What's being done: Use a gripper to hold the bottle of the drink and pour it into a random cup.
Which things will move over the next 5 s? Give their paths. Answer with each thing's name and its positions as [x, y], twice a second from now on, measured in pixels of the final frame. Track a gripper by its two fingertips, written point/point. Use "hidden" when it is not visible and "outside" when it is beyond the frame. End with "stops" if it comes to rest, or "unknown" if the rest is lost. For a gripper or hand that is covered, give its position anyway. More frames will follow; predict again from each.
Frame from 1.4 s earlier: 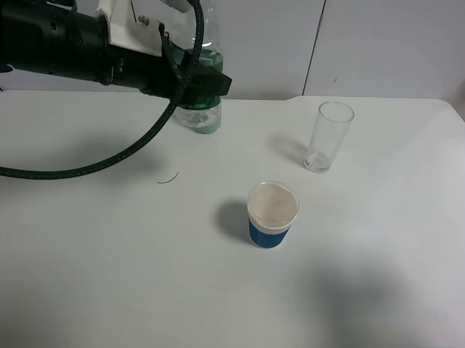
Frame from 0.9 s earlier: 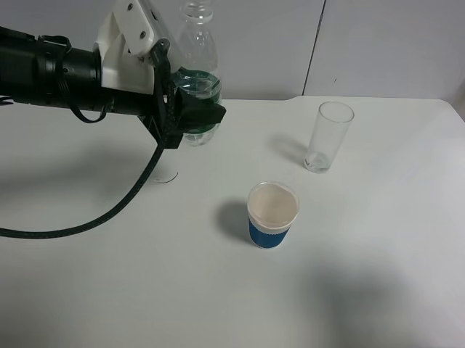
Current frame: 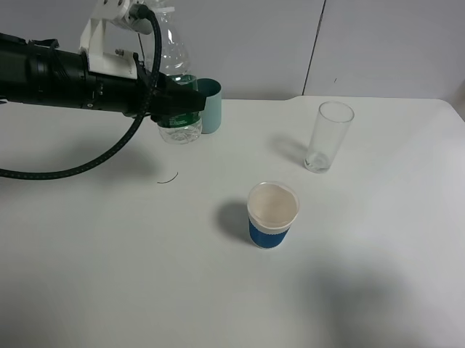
clear plastic bottle with green label: [175, 86] [160, 80] [144, 75] [132, 68] [151, 88] [171, 109] [189, 130] [193, 146] [193, 151] [194, 154] [194, 157]
black gripper: [205, 102]/[190, 84] [190, 94]/[173, 77] [174, 86]/[156, 70] [161, 75]/[142, 60] [180, 99]/[163, 83] [199, 123]/[184, 106] [215, 147]/[202, 128] [217, 164]/[204, 145] [217, 168]/[204, 149] [217, 172]/[204, 152] [217, 175]/[204, 155]

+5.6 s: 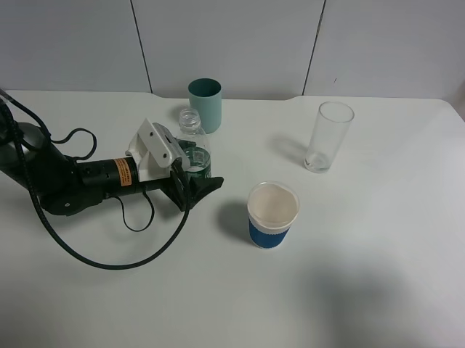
black gripper: [222, 181]/[195, 144] [218, 171]/[187, 138] outside outside outside outside outside outside outside outside outside

